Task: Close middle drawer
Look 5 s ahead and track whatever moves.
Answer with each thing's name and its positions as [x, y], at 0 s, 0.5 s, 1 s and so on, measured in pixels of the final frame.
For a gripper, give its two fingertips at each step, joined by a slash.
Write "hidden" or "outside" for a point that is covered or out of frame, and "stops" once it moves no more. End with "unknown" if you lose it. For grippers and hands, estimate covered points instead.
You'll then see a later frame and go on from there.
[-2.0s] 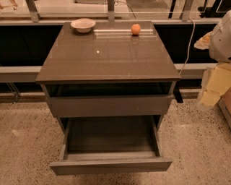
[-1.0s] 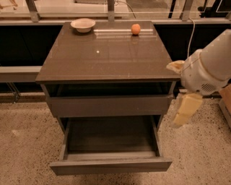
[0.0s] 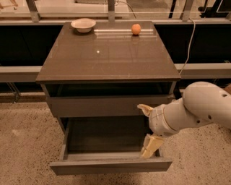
gray wooden drawer: [111, 144] [111, 144] [111, 144] [111, 144] [111, 144] [111, 144] [111, 143] [111, 138] [111, 136] [111, 134] [111, 131]
robot gripper: [138, 106]/[143, 158] [134, 109]/[140, 159] [125, 117]/[134, 163] [123, 132]/[131, 174] [123, 141]/[131, 182] [120, 148]/[125, 176] [120, 153]/[122, 167] [119, 150]/[121, 161] [118, 140]/[120, 158] [117, 130]/[120, 155] [116, 124]/[119, 153]

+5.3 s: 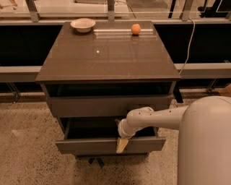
gray wooden drawer: [111, 129] [111, 129] [111, 129] [111, 129] [111, 129] [111, 129] [111, 129] [111, 127] [111, 124] [111, 121] [111, 120]
robot gripper: [115, 120]/[118, 152] [113, 131]/[114, 154] [111, 141]/[112, 157] [111, 152]/[111, 161] [110, 163]/[110, 165] [107, 161]/[107, 163] [103, 156]/[104, 158] [100, 149]/[101, 152] [98, 145]/[98, 148] [95, 141]/[96, 143] [93, 140]/[94, 142]

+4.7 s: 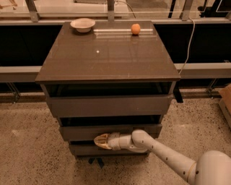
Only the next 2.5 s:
robot gripper: [94, 140]/[95, 142] [93, 140]/[94, 142] [92, 141]/[93, 143] [91, 138]/[91, 140] [90, 135]/[91, 137] [91, 135]/[91, 137]

